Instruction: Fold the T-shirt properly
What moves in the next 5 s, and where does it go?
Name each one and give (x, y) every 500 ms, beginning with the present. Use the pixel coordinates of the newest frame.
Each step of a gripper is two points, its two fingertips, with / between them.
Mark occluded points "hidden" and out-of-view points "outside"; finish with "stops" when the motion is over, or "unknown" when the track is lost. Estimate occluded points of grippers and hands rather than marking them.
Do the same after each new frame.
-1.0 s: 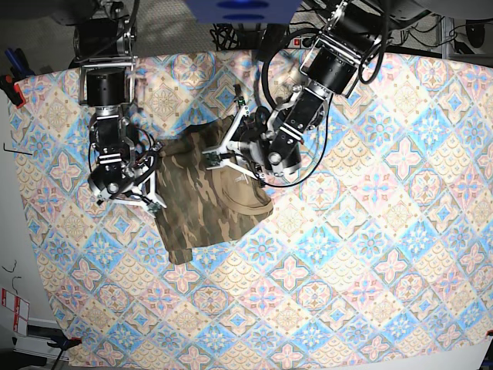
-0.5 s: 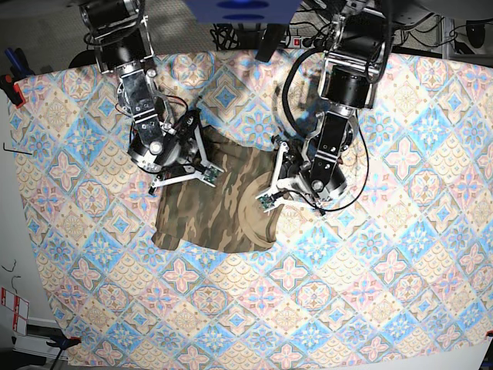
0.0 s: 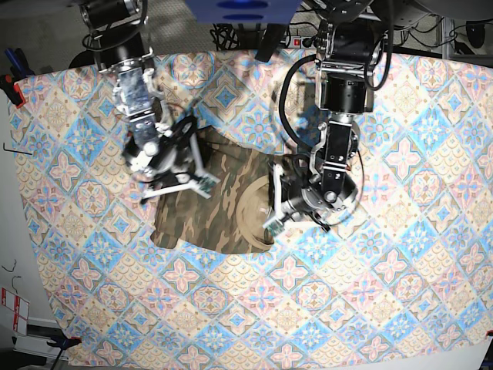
camouflage T-shirt: (221, 196) (226, 194) (228, 193) (228, 190) (228, 184) (223, 181) (217, 182) stops
robot's left gripper: (273, 203)/(273, 203) (275, 147)/(275, 146) (279, 138)/(278, 137) (273, 151)/(273, 151) (284, 186)/(284, 186) (254, 193)/(253, 193) (290, 213)/(290, 212) (330, 155)/(329, 155) (320, 97)/(320, 97) (316, 60)/(316, 59) (308, 31)/(308, 31)
robot's right gripper: (176, 165)/(176, 165) (143, 206)/(143, 207) (150, 232)/(149, 232) (174, 207)/(173, 207) (177, 166)/(177, 166) (189, 155)/(189, 155) (136, 189)/(136, 189) (93, 164)/(93, 164) (77, 100)/(77, 100) (98, 61)/(98, 62) (124, 30)/(123, 31)

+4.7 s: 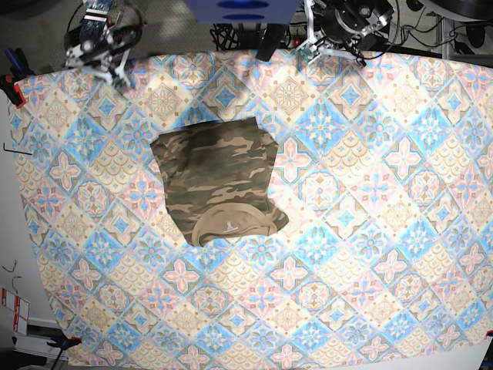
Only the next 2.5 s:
robot's left gripper: (313, 47)/(313, 47) (309, 18)/(309, 18) (309, 8)/(309, 8) (304, 4)/(304, 4) outside (342, 30)/(342, 30)
robot's right gripper: (107, 43)/(107, 44) (127, 28)/(127, 28) outside outside outside outside

